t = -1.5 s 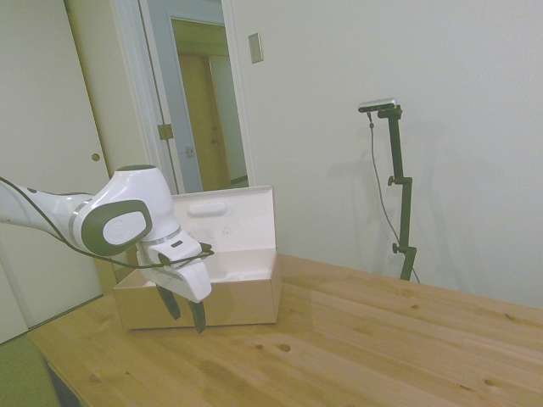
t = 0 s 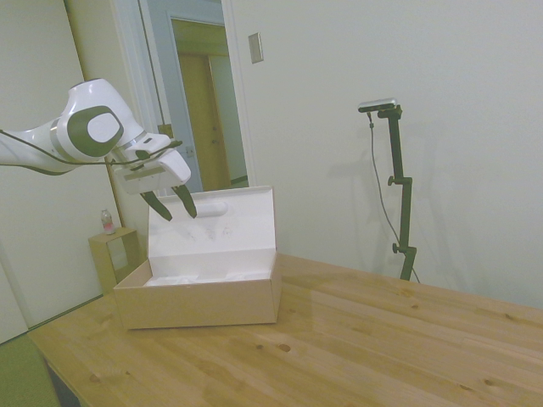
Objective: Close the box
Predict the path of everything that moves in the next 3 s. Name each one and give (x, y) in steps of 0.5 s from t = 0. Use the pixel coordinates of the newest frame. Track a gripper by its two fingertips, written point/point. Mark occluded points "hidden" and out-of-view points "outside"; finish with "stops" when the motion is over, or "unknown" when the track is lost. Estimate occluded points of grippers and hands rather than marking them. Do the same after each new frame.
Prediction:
cardboard box with hinged lid: (206, 262) (206, 262) (206, 262) (206, 262) (206, 262) (205, 268) (199, 291)
gripper: (194, 215)/(171, 218) (195, 191)/(172, 198) (196, 179)/(175, 188) (206, 178)/(186, 186) (216, 183)/(197, 192) (222, 188)/(203, 197) (199, 213)/(181, 215)

